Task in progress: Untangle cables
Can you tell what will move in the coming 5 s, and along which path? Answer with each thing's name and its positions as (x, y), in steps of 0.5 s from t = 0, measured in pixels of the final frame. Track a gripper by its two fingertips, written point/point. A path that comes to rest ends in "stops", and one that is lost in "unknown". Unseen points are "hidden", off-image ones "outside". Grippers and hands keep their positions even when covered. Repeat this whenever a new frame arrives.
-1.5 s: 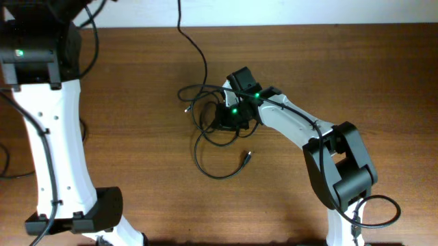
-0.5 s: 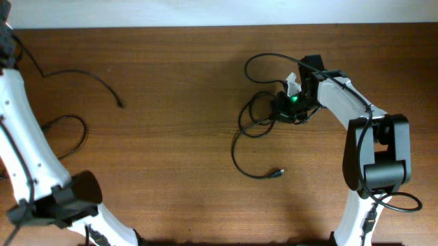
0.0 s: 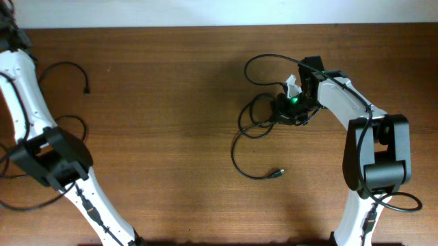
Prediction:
black cable with silver plugs: (55, 70) (60, 75) (66, 79) (70, 82) stops
black cable with dark plugs: (257, 129) (258, 122) (258, 115) (258, 107) (258, 96) (250, 95) (238, 101) (255, 100) (265, 103) (263, 108) (262, 110)
robot's left gripper: outside (48, 95)/(72, 72) (174, 89)/(203, 90) (220, 99)/(245, 102) (235, 96)/(255, 88) (247, 92)/(247, 92) (214, 88)/(214, 88) (250, 84)/(250, 84) (276, 93)/(276, 93) (244, 94)/(244, 94) (250, 90)/(250, 90)
robot's right gripper: (270, 121)/(270, 121) (270, 120)/(270, 120) (273, 101)/(273, 101) (271, 92)/(271, 92) (268, 87)/(268, 87) (266, 84)/(266, 84) (327, 85)/(331, 86) (276, 105)/(293, 92) (282, 96)/(282, 95) (275, 95)/(275, 95) (288, 96)/(295, 92)

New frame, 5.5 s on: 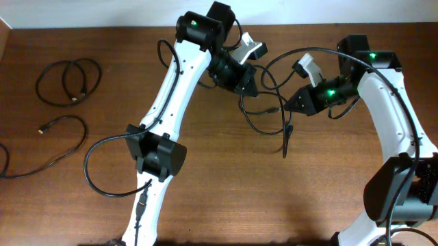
black cable with dark plugs: (268, 109) (263, 98) (259, 105) (272, 108) (273, 105) (277, 93) (248, 93) (170, 66) (109, 62) (124, 66) (132, 68)
robot's left gripper: (259, 93)/(259, 93) (235, 90)/(235, 90) (240, 82)/(240, 82) (262, 98)/(262, 98) (261, 98)/(261, 98) (241, 89)/(241, 89) (233, 77)/(233, 77) (86, 33)/(86, 33) (81, 35)/(81, 35) (71, 58)/(105, 42) (85, 56)/(110, 52)
robot's right gripper: (285, 107)/(285, 107) (328, 75)/(328, 75) (347, 92)/(349, 93) (290, 105)/(298, 97) (285, 104)/(285, 104) (316, 67)/(316, 67) (312, 80)/(321, 72) (313, 82)/(325, 73) stops

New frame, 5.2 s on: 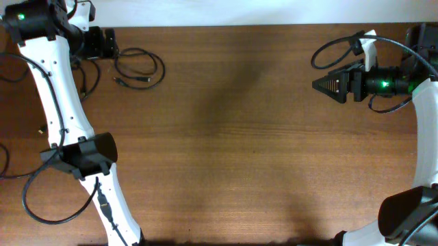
robot's left gripper: (86, 55)/(121, 50) (151, 77)/(185, 85) (124, 91)/(166, 101) (124, 92)/(166, 101) (133, 107)/(174, 117) (119, 129)/(160, 133) (121, 150)/(158, 150) stops
robot's right gripper: (314, 84)/(327, 75) (318, 88)/(341, 85) (318, 88)/(342, 85) (318, 88)/(342, 85) (319, 88)/(342, 85) (319, 87)/(342, 85) (319, 87)/(342, 85) (319, 87)/(342, 85) (321, 80)/(346, 75) (345, 54)/(388, 35) (327, 120)/(372, 105)

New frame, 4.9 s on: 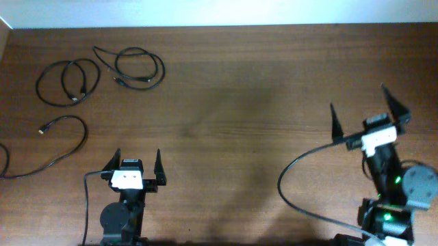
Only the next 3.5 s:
robot's right gripper: (333, 105)/(379, 88) (313, 145)/(352, 131) (318, 149)/(356, 147) stops

